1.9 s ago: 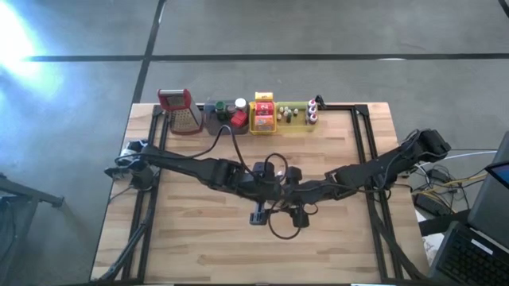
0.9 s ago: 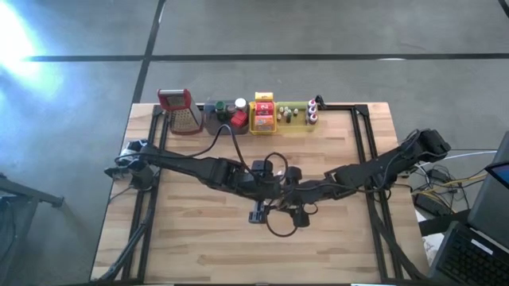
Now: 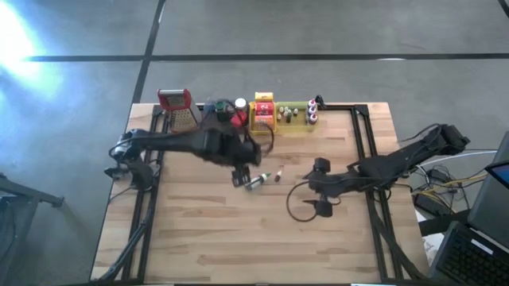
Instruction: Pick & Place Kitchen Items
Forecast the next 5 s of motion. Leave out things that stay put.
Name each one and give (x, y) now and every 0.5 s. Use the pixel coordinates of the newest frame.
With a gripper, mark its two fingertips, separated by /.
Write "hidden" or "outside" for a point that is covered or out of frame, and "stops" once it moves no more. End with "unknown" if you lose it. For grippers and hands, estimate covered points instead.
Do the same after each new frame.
robot's left gripper: (240, 151)/(245, 167) (223, 121)/(232, 134) (217, 113)/(227, 122) (216, 113)/(226, 120) (217, 117)/(227, 125) (217, 117)/(228, 125) (215, 111)/(227, 120) (216, 105)/(229, 116) (233, 141)/(243, 157) (247, 168)/(257, 183) (248, 168)/(257, 183)
robot's right gripper: (303, 200)/(303, 179) (313, 192)/(312, 172) (317, 190)/(316, 169) (318, 190)/(316, 169) (318, 190)/(316, 169) (318, 190)/(316, 169) (318, 190)/(316, 169) (317, 191)/(315, 169) (313, 189)/(313, 167) stops

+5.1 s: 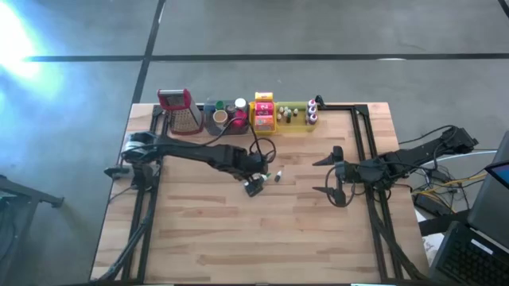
green squeeze bottle: (256, 182) (256, 182) (256, 182) (256, 182) (257, 182) (275, 180) (286, 182) (291, 180) (295, 175) (297, 172) (297, 171)
robot's left gripper: (246, 168)/(256, 183) (243, 176)/(252, 190) (244, 179)/(251, 193) (246, 181)/(250, 191) (246, 182)/(250, 189) (263, 181)/(266, 189) (281, 182)/(282, 190) (287, 178)/(287, 187) (289, 171)/(288, 181) stops
robot's right gripper: (313, 187)/(313, 165) (313, 187)/(313, 165) (313, 186)/(313, 164) (313, 186)/(313, 164) (312, 186)/(313, 165) (312, 187)/(313, 166) (313, 188)/(314, 167) (309, 185)/(309, 164) (302, 185)/(303, 163) (302, 180)/(302, 162) (302, 175)/(302, 167)

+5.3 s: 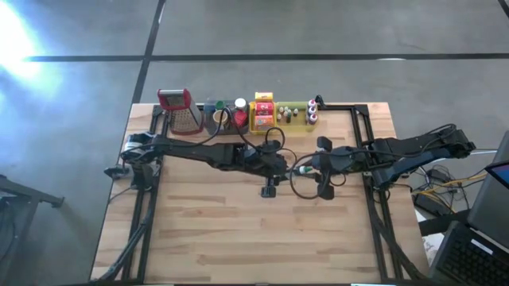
green squeeze bottle: (297, 171) (300, 167) (305, 149) (306, 121) hidden hidden hidden (299, 117) stops
robot's left gripper: (289, 169)/(288, 179) (285, 167)/(284, 183) (268, 152)/(272, 171) (265, 149)/(270, 167) (256, 132)/(263, 148) (249, 126)/(258, 141) stops
robot's right gripper: (302, 174)/(302, 167) (302, 172)/(302, 166) (311, 150)/(313, 145) (309, 123)/(311, 118) (302, 111)/(304, 106) (302, 109)/(303, 104) (301, 112)/(302, 107) (300, 114)/(301, 110) (300, 115)/(301, 110) (300, 115)/(302, 108) (302, 105)/(304, 96)

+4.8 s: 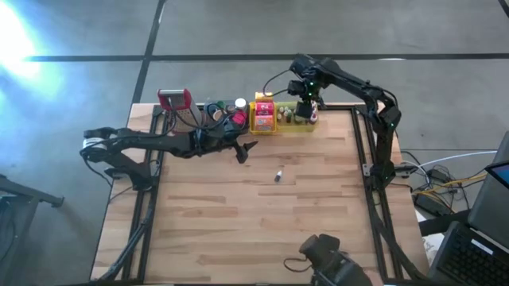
small dropper bottle with white cap: (278, 176) (278, 176) (278, 176) (278, 176) (278, 176) hidden hidden hidden hidden hidden (292, 182)
robot's left gripper: (250, 127)/(258, 142) (249, 132)/(258, 145) (252, 141)/(263, 153) (264, 165)/(277, 176) (270, 175)/(283, 184) (269, 177)/(283, 185) (269, 175)/(281, 182) (274, 176)/(280, 181) (275, 179)/(278, 182) (280, 187)/(282, 192) (287, 185)/(289, 189)
robot's right gripper: (301, 110)/(303, 102) (310, 108)/(313, 99) (322, 115)/(325, 108) (325, 121)/(329, 113) (329, 112)/(333, 106) (329, 110)/(332, 104) (329, 108)/(331, 104) (329, 107)/(331, 105) (327, 111)/(328, 109) (319, 135)/(319, 131) (316, 150)/(315, 144)

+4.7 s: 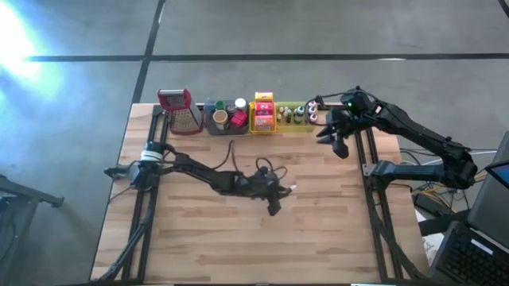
small dropper bottle with white cap: (291, 188) (293, 178) (302, 169) (308, 163) (310, 158) (310, 155) (310, 156) (310, 156) (301, 139) (291, 122) hidden
robot's left gripper: (286, 190)/(288, 194) (289, 180)/(290, 185) (299, 170)/(300, 175) (304, 164)/(305, 169) (306, 156)/(307, 162) (307, 155)/(308, 160) (307, 155)/(308, 160) (307, 154)/(308, 161) (272, 134)/(278, 149) (251, 134)/(257, 148) (248, 123)/(256, 137)
robot's right gripper: (317, 142)/(317, 137) (315, 156)/(313, 149) (312, 159)/(310, 152) (316, 160)/(314, 154) (315, 160)/(312, 152) (313, 158)/(311, 152) (312, 156)/(312, 154) (312, 156)/(312, 154) (309, 150)/(309, 148) (292, 124)/(292, 122) (287, 114)/(287, 112)

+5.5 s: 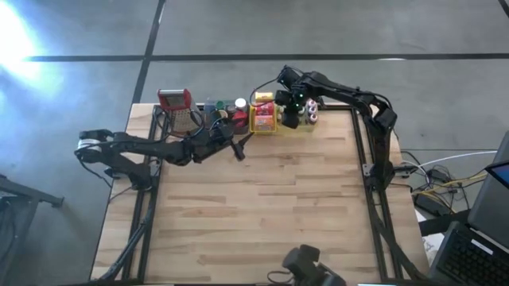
robot's left gripper: (246, 118)/(254, 132) (246, 118)/(254, 132) (246, 118)/(254, 132) (246, 118)/(254, 131) (246, 118)/(254, 131) (246, 118)/(254, 131) (246, 118)/(254, 132) (247, 124)/(254, 139) (232, 141)/(233, 148) (218, 154)/(218, 156) (209, 149)/(210, 151)
robot's right gripper: (285, 116)/(285, 114) (285, 118)/(285, 116) (285, 121)/(285, 119) (285, 122)/(285, 120) (284, 124)/(284, 122) (284, 125)/(285, 122) (284, 123)/(285, 117) (294, 113)/(295, 108) (313, 132)/(313, 132) (311, 148)/(311, 148) (316, 142)/(316, 142)

